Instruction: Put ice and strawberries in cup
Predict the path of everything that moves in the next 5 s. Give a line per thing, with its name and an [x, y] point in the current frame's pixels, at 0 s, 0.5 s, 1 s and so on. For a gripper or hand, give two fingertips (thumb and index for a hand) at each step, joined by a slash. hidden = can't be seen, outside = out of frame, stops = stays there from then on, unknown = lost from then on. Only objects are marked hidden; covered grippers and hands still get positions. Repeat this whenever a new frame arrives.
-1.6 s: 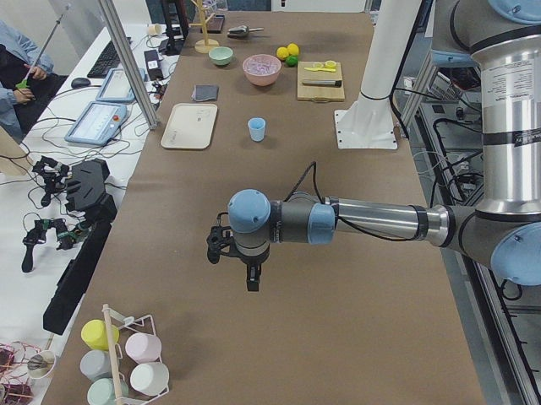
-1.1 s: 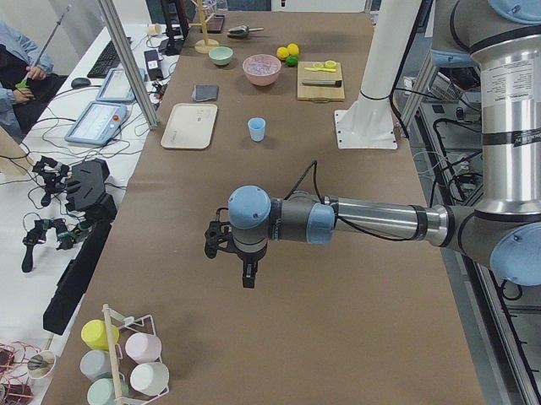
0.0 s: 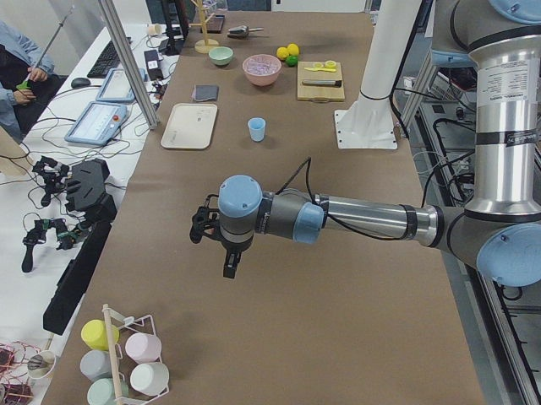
hand on the left: [29, 90]/[35, 97] [28, 90]/[36, 96] [28, 90]/[36, 95] [28, 89]/[36, 94] outside outside outside [18, 76]/[22, 80] [23, 82]/[30, 87] [26, 86]/[35, 91] [26, 86]/[36, 93]
robot's left gripper: [231, 272]/[239, 242] [229, 258]/[239, 229] stops
robot's right gripper: [277, 2]/outside [271, 0]/outside [263, 13]/[263, 7] [267, 41]/[266, 33] [268, 63]/[268, 54] [267, 72]/[267, 64] [266, 74]/[266, 67] [266, 74]/[265, 69] [266, 74]/[265, 70] [262, 69]/[262, 66] [256, 69]/[256, 66]

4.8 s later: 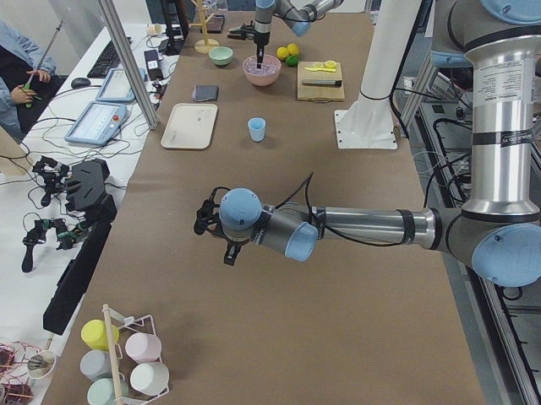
clear ice cube: [259, 68] [255, 83] [252, 98] hidden hidden hidden hidden hidden hidden hidden hidden
robot's right gripper: [258, 67]/[258, 65] [254, 76]/[255, 74] [250, 101]/[253, 100] [254, 110]/[257, 109] [257, 114]/[259, 112] [251, 110]/[260, 104] [252, 89]/[258, 80] [257, 72]/[258, 62] [263, 63]/[262, 52] [268, 63]/[266, 52] [275, 69]/[272, 60]

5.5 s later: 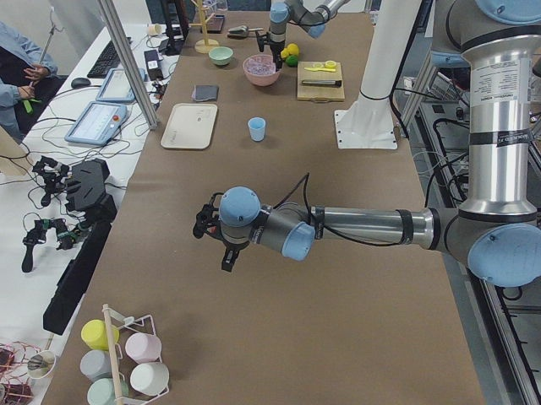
clear ice cube: [270, 69] [270, 70] [270, 71] [270, 71] [270, 71] [270, 71] [270, 71] [268, 69] [265, 77] [261, 87] [259, 93]
hand on the left: [30, 87]/[35, 93] [30, 88]/[36, 94] [31, 89]/[36, 94] [31, 89]/[37, 94] outside outside outside [11, 38]/[16, 43] [19, 50]/[25, 56] [28, 64]/[35, 70] [33, 73]/[40, 78]
robot's right gripper: [279, 70]/[276, 61] [278, 69]/[277, 65] [276, 66]/[276, 66] [271, 66]/[271, 65] [269, 71]/[268, 65] [270, 71]/[268, 65] [270, 71]/[268, 66] [268, 68]/[267, 65] [264, 66]/[263, 64] [258, 79]/[259, 77] [254, 102]/[257, 100]

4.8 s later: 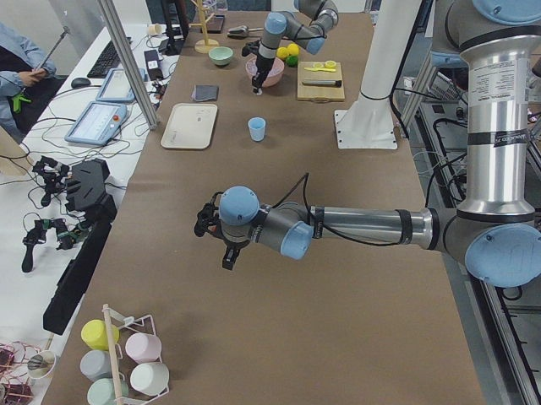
robot's right gripper: [255, 92]/[257, 90] [256, 111]/[258, 109] [255, 114]/[259, 111] [252, 109]/[260, 100] [254, 87]/[258, 76] [256, 69]/[255, 58] [259, 67]/[253, 56] [264, 71]/[254, 62] [263, 77]/[254, 68] [261, 79]/[253, 72] [261, 78]/[257, 74]

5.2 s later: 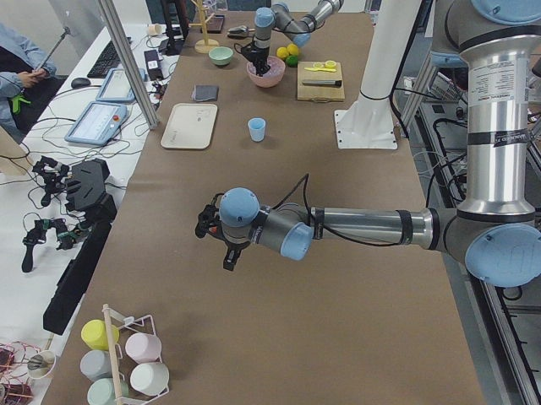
clear ice cube: [261, 73] [261, 76] [261, 78] [264, 88] [267, 98] hidden hidden hidden hidden hidden hidden
robot's left gripper: [232, 263]/[243, 236] [232, 263]/[243, 236] [232, 264]/[243, 237] [233, 263]/[244, 236] [233, 262]/[243, 235] [233, 262]/[243, 235] [233, 262]/[243, 235] [233, 262]/[243, 235] [230, 256]/[239, 230] [220, 244]/[229, 219] [210, 230]/[219, 209]
robot's right gripper: [260, 77]/[257, 74] [259, 72]/[257, 70] [259, 73]/[257, 71] [263, 87]/[263, 85] [267, 106]/[267, 104] [259, 113]/[259, 111] [252, 118]/[253, 116] [252, 117]/[255, 109] [254, 90]/[254, 79] [251, 55]/[248, 45] [254, 20]/[249, 11]

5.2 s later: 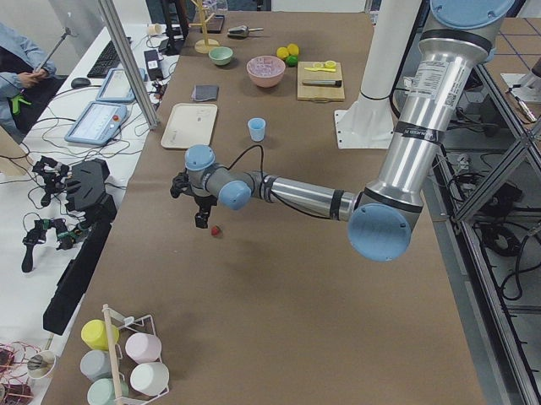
red strawberry: [216, 230] [216, 230] [216, 230] [216, 230] [216, 230] [215, 221] [215, 207] hidden hidden hidden hidden
hand on the left: [33, 73]/[40, 78] [33, 73]/[40, 78] [33, 73]/[40, 78] outside outside outside outside outside [41, 64]/[51, 68] [38, 68]/[48, 73] [35, 72]/[44, 78]
robot's left gripper: [205, 227]/[214, 207] [204, 228]/[214, 209] [208, 237]/[218, 219] [209, 239]/[218, 222] [211, 238]/[219, 224] [213, 233]/[217, 225] [215, 209]/[218, 202] [231, 163]/[231, 156] [245, 129]/[244, 123] [253, 121]/[252, 114] [256, 124]/[254, 109]
robot's right gripper: [258, 9]/outside [268, 0]/outside [272, 2]/outside [272, 2]/outside [272, 1]/outside [273, 2]/outside [274, 2]/outside [276, 4]/outside [279, 7]/outside stops

